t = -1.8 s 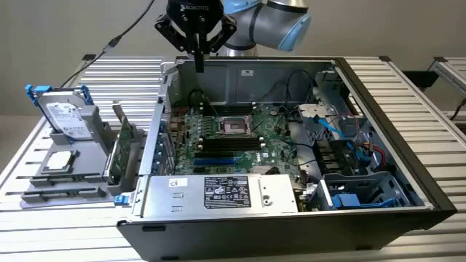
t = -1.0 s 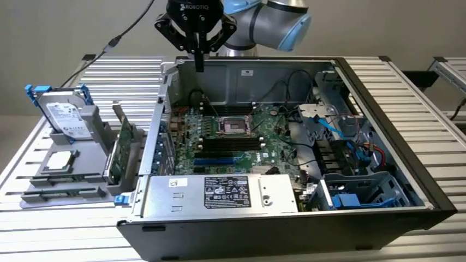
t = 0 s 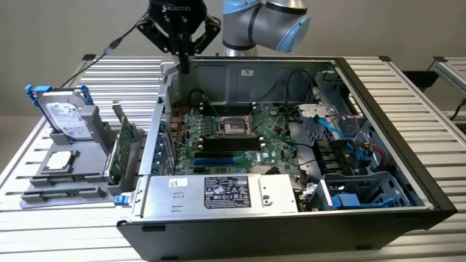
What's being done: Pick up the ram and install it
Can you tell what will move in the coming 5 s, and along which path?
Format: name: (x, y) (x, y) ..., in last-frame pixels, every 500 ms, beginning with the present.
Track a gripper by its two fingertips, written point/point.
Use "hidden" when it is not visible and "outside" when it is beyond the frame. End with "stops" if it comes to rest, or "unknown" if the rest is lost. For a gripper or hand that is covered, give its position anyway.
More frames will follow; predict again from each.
gripper: (185, 70)/(185, 70) (172, 73)/(172, 73) (159, 76)/(159, 76) (146, 80)/(145, 80) (132, 83)/(132, 83) (120, 87)/(119, 87) (108, 92)/(108, 92) (97, 96)/(96, 96) (89, 100)/(88, 100) (82, 105)/(82, 105) (75, 109)/(75, 109)

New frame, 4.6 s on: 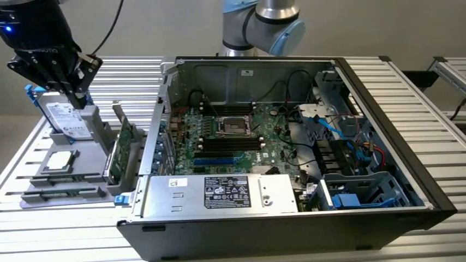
gripper: (81, 105)/(80, 105) (74, 110)/(74, 110) (68, 114)/(68, 114) (63, 119)/(62, 119) (58, 123)/(57, 123) (53, 127)/(53, 127) (48, 132)/(48, 132) (44, 136)/(43, 136) stops

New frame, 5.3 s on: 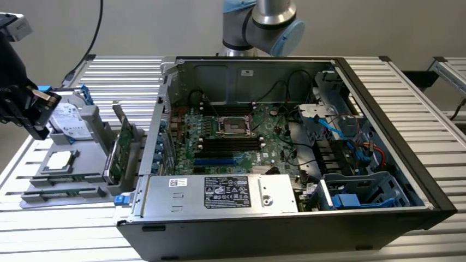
gripper: (43, 135)/(42, 135) (44, 135)/(43, 135) (44, 137)/(43, 137) (43, 138)/(43, 138) (44, 140)/(43, 140) (44, 142)/(44, 142) (45, 144)/(44, 144) (46, 147)/(45, 147) (46, 149)/(46, 149) (47, 151)/(47, 151) (48, 153)/(47, 153)

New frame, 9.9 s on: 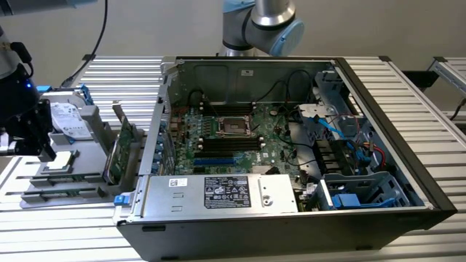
gripper: (49, 159)/(49, 159) (51, 156)/(48, 162) (53, 155)/(47, 167) (54, 158)/(49, 170) (56, 161)/(51, 173) (57, 164)/(52, 175) (59, 167)/(54, 178) (60, 169)/(55, 180) (61, 172)/(57, 183) (62, 176)/(57, 187) (63, 180)/(58, 191)

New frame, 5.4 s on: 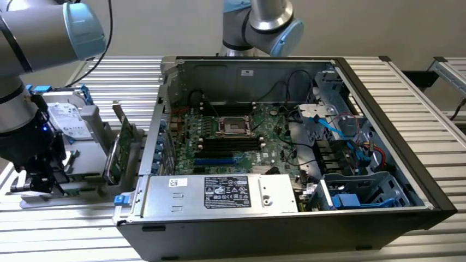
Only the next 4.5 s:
gripper: (64, 182)/(59, 194) (65, 185)/(61, 197) (67, 188)/(63, 199) (69, 189)/(63, 200) stops

